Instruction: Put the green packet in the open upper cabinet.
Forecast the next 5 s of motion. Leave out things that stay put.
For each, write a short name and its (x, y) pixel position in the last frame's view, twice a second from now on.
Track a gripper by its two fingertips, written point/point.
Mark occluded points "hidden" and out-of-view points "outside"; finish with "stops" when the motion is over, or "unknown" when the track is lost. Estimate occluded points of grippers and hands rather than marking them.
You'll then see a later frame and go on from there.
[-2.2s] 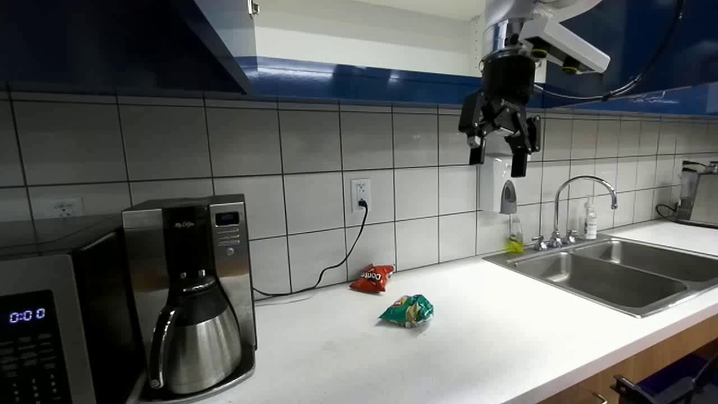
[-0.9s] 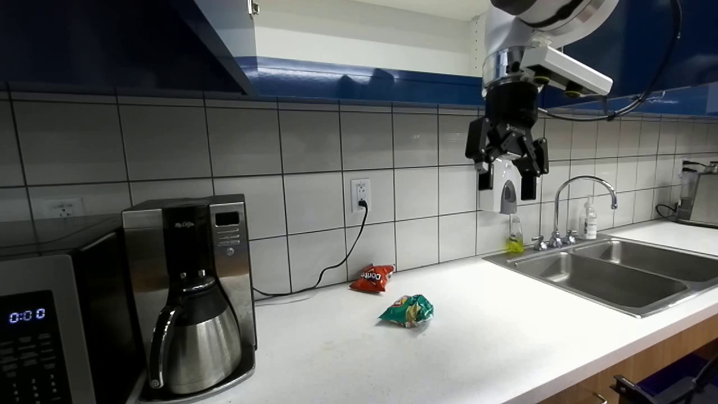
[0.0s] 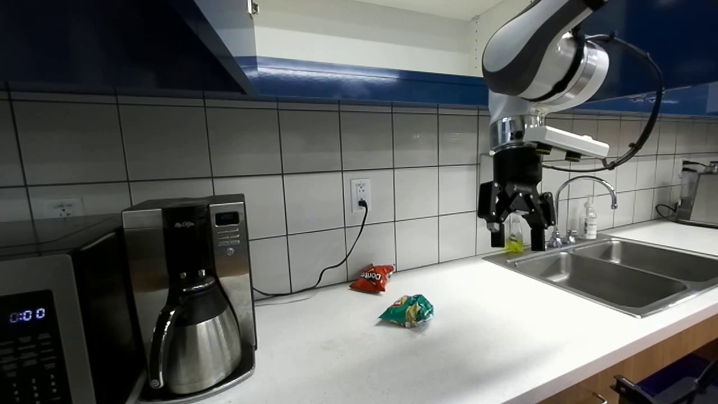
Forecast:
gripper: (535, 250)/(501, 247) (521, 267)/(490, 268) (501, 272)/(474, 275) (481, 281)/(457, 286) (464, 287)/(443, 295) (448, 289)/(428, 297) (437, 292)/(418, 300) (431, 296)/(413, 305) (424, 300)/(416, 304) stops

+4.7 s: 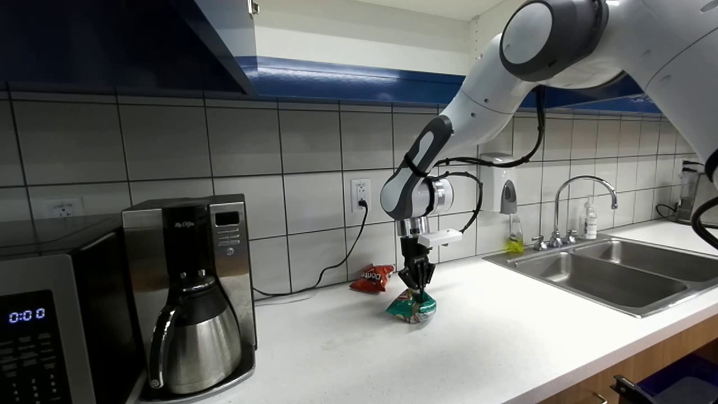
green chip packet: (413, 306) (413, 304) (409, 294) (414, 293) (423, 299) (437, 305) (451, 297) (459, 263) (459, 210) (449, 157) (440, 105)
gripper: (421, 301)/(421, 301) (420, 300)/(420, 300) (417, 288)/(417, 288) (421, 288)/(421, 288) (432, 292)/(432, 292) (448, 298)/(447, 298) (465, 294)/(464, 295) (475, 259)/(474, 259) (473, 203)/(473, 203) (463, 148)/(462, 148) (453, 96)/(452, 96)

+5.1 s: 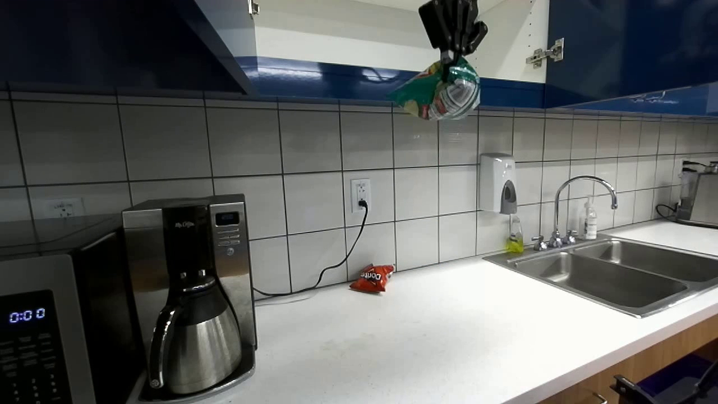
green chip packet: (439, 91) (434, 55) (435, 39) (429, 30) (423, 25) (419, 28) (417, 37) (415, 46) (412, 54) (410, 62) (409, 68)
gripper: (451, 82)/(450, 82) (449, 44)/(448, 43) (448, 29)/(448, 29) (440, 20)/(440, 20) (434, 13)/(433, 13) (424, 20)/(424, 20) (420, 31)/(419, 31) (422, 40)/(422, 40) (422, 54)/(422, 54) (417, 62)/(417, 62) (418, 66)/(411, 68)

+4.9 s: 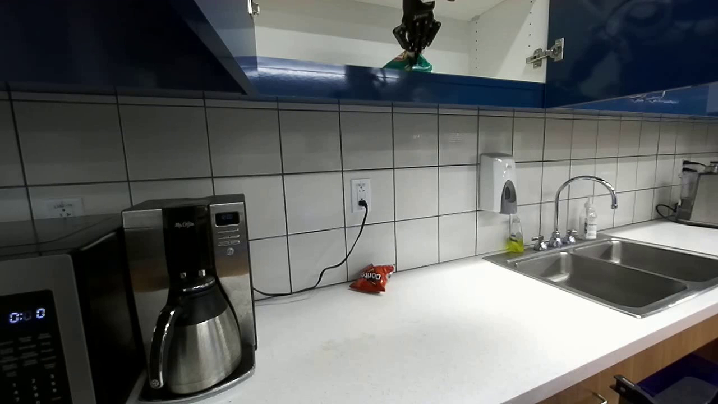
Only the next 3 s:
gripper: (416, 64)/(414, 65) (422, 64)/(405, 70) (427, 54)/(401, 62) (431, 38)/(405, 45) (441, 27)/(413, 32) (448, 27)/(412, 25) (470, 58)/(428, 51)

